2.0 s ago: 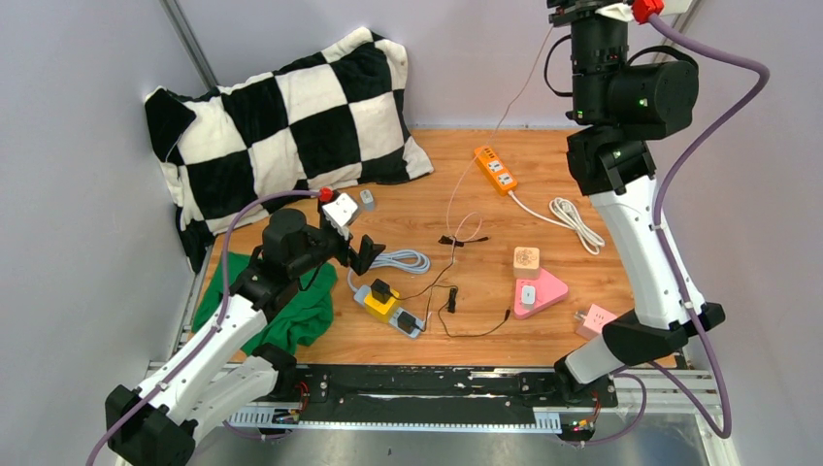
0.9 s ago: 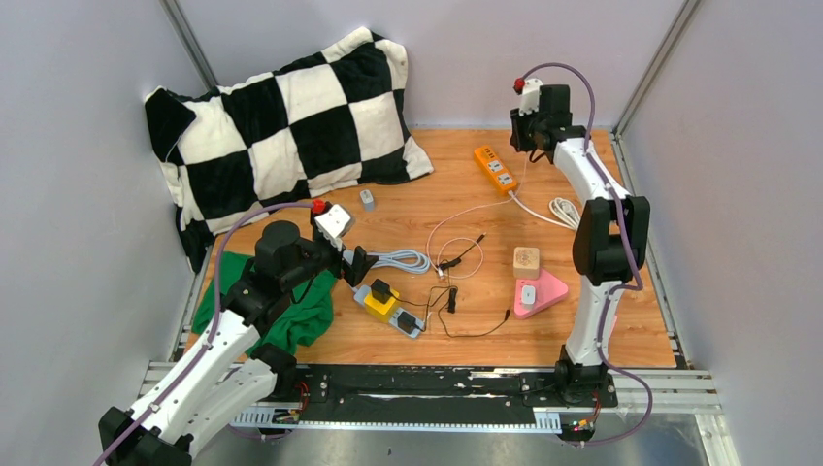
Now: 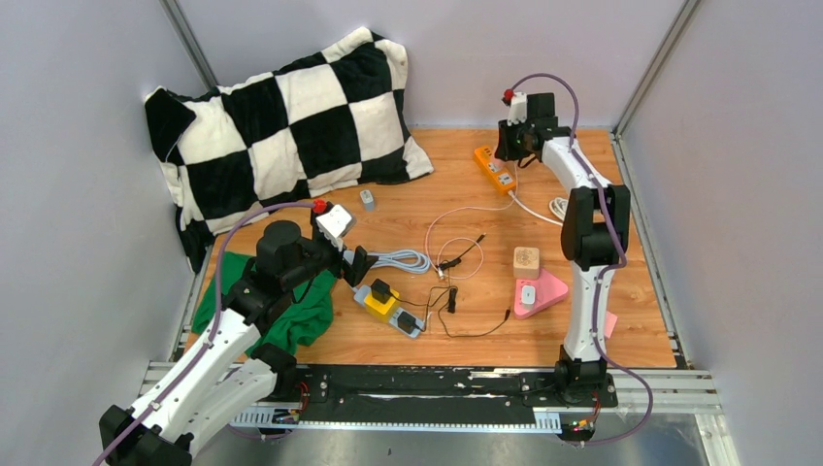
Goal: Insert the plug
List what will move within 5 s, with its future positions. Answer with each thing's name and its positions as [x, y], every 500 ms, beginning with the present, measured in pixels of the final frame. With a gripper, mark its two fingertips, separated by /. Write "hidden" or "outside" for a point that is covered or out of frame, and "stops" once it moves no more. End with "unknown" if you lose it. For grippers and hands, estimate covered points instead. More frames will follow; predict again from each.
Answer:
small pink charger plug with thin cable: [498, 163] [495, 165] [494, 165] [484, 170] [462, 177] [456, 179] stops
orange power strip: [495, 169] [495, 170] [494, 170] [484, 175] [463, 185] stops
robot's right gripper: [497, 155]/[503, 154] [493, 158]/[498, 157] [491, 163]/[496, 161] [484, 165]/[490, 163] [454, 181]/[460, 179] [446, 167]/[476, 160] [523, 169]/[559, 188] [598, 267]/[620, 299] [605, 282]/[622, 315] [598, 298]/[617, 329] [591, 297]/[610, 325]

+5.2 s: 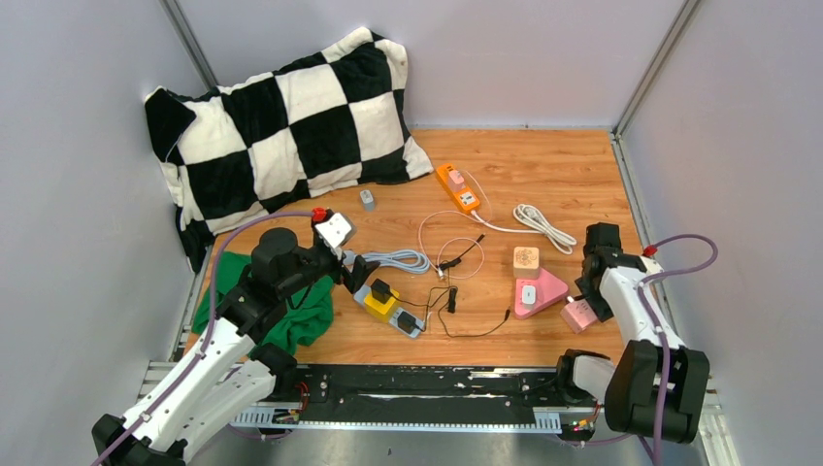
pink cube adapter: [579, 314] [574, 309] [574, 309] [569, 310] [569, 310] [572, 312] [579, 311] [572, 283] [506, 237] [430, 226] [409, 222]
robot's left gripper: [353, 231]/[380, 261] [348, 228]/[377, 258] [349, 228]/[377, 259] [349, 228]/[377, 259] [349, 228]/[377, 259] [349, 228]/[377, 259] [348, 228]/[376, 259] [349, 222]/[380, 243] [374, 218]/[400, 234] [386, 218]/[408, 237] [389, 218]/[412, 236]
robot's right gripper: [593, 297]/[606, 317] [604, 288]/[610, 298] [583, 277]/[604, 311] [571, 287]/[587, 318] [574, 288]/[588, 319] [581, 294]/[596, 326] [582, 304]/[593, 327] [599, 264]/[615, 287] [499, 223]/[520, 232] [418, 218]/[437, 221] [400, 219]/[419, 222]

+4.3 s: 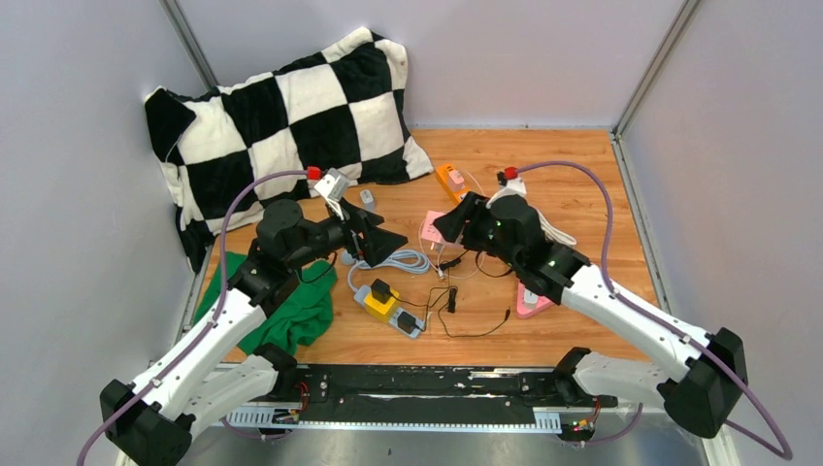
pink cube adapter: [437, 228] [416, 223] [400, 220] [402, 222] [402, 227] [400, 235] [399, 242] [432, 217] hidden [489, 184] [477, 182]
robot's left gripper: [385, 219]/[407, 237] [388, 218]/[411, 236] [388, 217]/[411, 233] [396, 223]/[409, 236] [397, 231]/[406, 252] [395, 235]/[402, 261] [395, 237]/[401, 263] [380, 226]/[398, 266] [362, 227]/[386, 263] [352, 231]/[379, 264] [350, 231]/[377, 263]
robot's right gripper: [437, 220]/[457, 225] [403, 220]/[422, 223] [399, 217]/[417, 220] [399, 222]/[417, 224] [412, 229]/[438, 223] [402, 244]/[422, 235] [400, 250]/[414, 246] [424, 227]/[443, 220] [497, 188]/[521, 183] [484, 186]/[503, 182] [471, 186]/[489, 180]

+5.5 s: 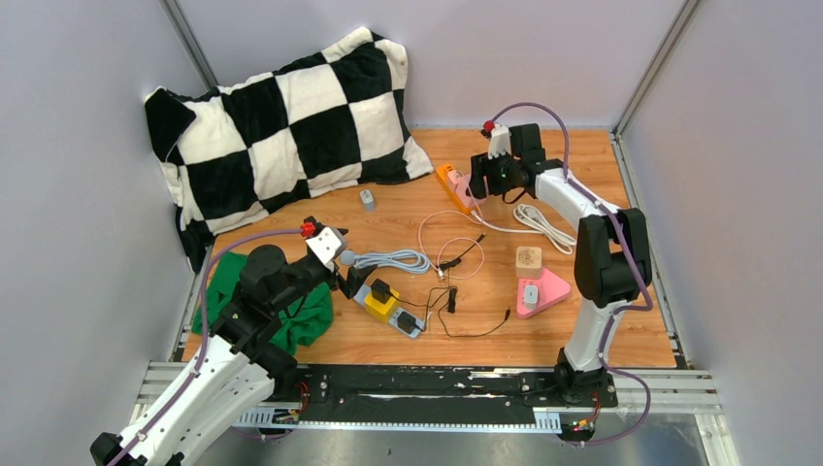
robot's left gripper: [349, 231]/[377, 263] [349, 230]/[376, 263] [348, 230]/[376, 263] [347, 230]/[375, 262] [345, 230]/[374, 261] [343, 230]/[373, 260] [338, 224]/[370, 250] [332, 209]/[366, 216] [345, 191]/[371, 188] [357, 184]/[377, 181] [358, 191]/[372, 189]
robot's right gripper: [467, 192]/[484, 186] [465, 195]/[482, 188] [461, 196]/[478, 188] [460, 199]/[478, 190] [460, 199]/[478, 190] [458, 200]/[482, 191] [469, 187]/[478, 184] [468, 192]/[475, 190] [469, 189]/[503, 181] [473, 192]/[506, 190] [473, 184]/[503, 182]

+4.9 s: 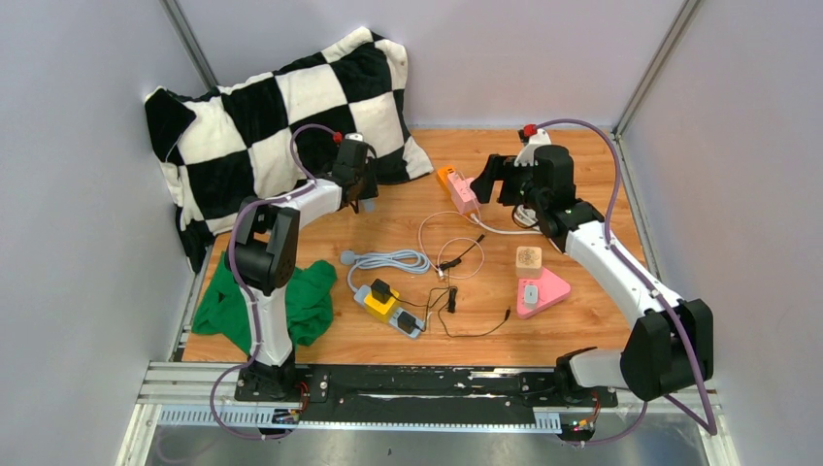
small light blue charger plug: [368, 202] [366, 203] [370, 205] [391, 182] [400, 171] [403, 172] [406, 174] [424, 174] [467, 170] [489, 172] [484, 177]
robot's left gripper: [358, 191]/[372, 188] [363, 192]/[370, 190] [366, 194]/[373, 193] [385, 166]/[390, 163] [392, 160]/[394, 156] [399, 158]/[400, 153] [392, 170]/[397, 155] [379, 179]/[393, 173] [346, 201]/[376, 205] [331, 228]/[363, 239] [326, 237]/[359, 250]
robot's right gripper: [473, 184]/[503, 182] [471, 186]/[500, 184] [461, 193]/[485, 191] [439, 186]/[452, 188] [418, 176]/[421, 181] [406, 171]/[405, 174] [405, 172]/[404, 174] [426, 177]/[430, 177] [471, 171]/[479, 169] [492, 172]/[499, 170] [484, 177]/[491, 175]

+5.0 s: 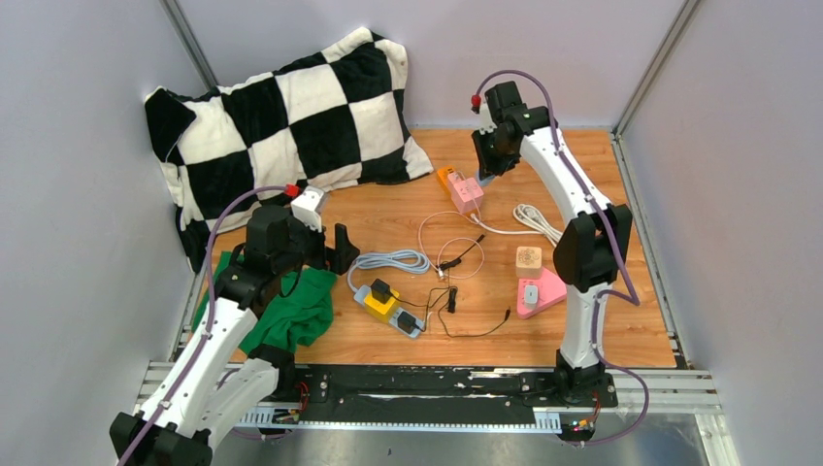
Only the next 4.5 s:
small light blue charger plug: [484, 178] [474, 182] [475, 185] [473, 185] stops
robot's left gripper: [326, 237]/[359, 250] [324, 237]/[357, 249] [324, 238]/[357, 250] [324, 238]/[357, 251] [323, 238]/[357, 251] [323, 238]/[356, 251] [323, 238]/[356, 251] [322, 238]/[355, 250] [324, 237]/[358, 249] [325, 210]/[359, 220]
robot's right gripper: [484, 177]/[491, 175] [471, 180]/[478, 178] [473, 184]/[480, 181] [470, 185]/[477, 182] [467, 187]/[474, 184] [467, 190]/[473, 187] [466, 190]/[473, 186] [465, 191]/[472, 187] [455, 186]/[475, 178] [466, 184]/[503, 173]

